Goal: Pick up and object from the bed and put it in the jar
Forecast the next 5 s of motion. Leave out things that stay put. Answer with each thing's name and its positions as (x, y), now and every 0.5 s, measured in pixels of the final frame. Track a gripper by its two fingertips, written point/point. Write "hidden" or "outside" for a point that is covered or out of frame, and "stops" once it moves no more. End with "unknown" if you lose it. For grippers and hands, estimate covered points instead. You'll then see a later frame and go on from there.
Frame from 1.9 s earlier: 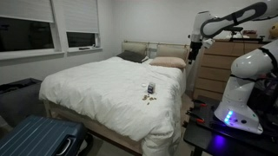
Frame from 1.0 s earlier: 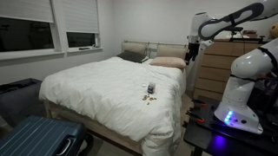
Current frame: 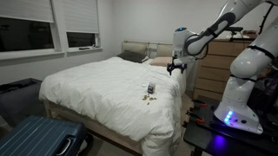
gripper: (181, 73)/(171, 75) (176, 79)/(165, 79) (174, 81)/(164, 80) (171, 82)/(161, 79) (166, 85)/(156, 82) (159, 88)/(149, 86) (154, 94)/(145, 91) (149, 95)/(140, 94) (147, 98)/(138, 97) (147, 100)/(138, 99) (148, 100)/(139, 99)

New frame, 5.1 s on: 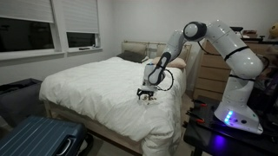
gripper: (148, 99)/(140, 99) (149, 96)/(140, 96) (150, 96)/(141, 96) (155, 98)/(146, 99) (160, 97)/(151, 98) (160, 96)/(151, 98) (161, 97)/(153, 99) stops

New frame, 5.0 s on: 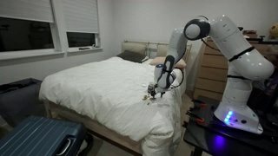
small brown pill: (155, 99) (155, 99) (155, 99) (155, 99) (155, 99) (156, 99) (156, 99) (156, 95) (154, 88) (153, 81) (156, 78)
gripper: (161, 97)/(154, 98) (158, 98)/(152, 99) (157, 98)/(153, 99) (156, 98)/(154, 99) (156, 98)/(154, 99) (156, 97)/(155, 97) (155, 97)/(155, 97) (155, 94)/(155, 94) (154, 87)/(154, 87) (153, 80)/(153, 80) (155, 77)/(155, 77)

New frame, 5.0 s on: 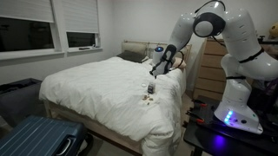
gripper: (155, 77)/(155, 77) (159, 78)/(159, 78) (160, 79)/(160, 79) (160, 79)/(160, 79) (158, 77)/(158, 78) (156, 77)/(156, 77) (154, 78)/(154, 78) (154, 79)/(152, 79) (155, 77)/(149, 78) (155, 73)/(147, 73) (153, 67)/(145, 67)

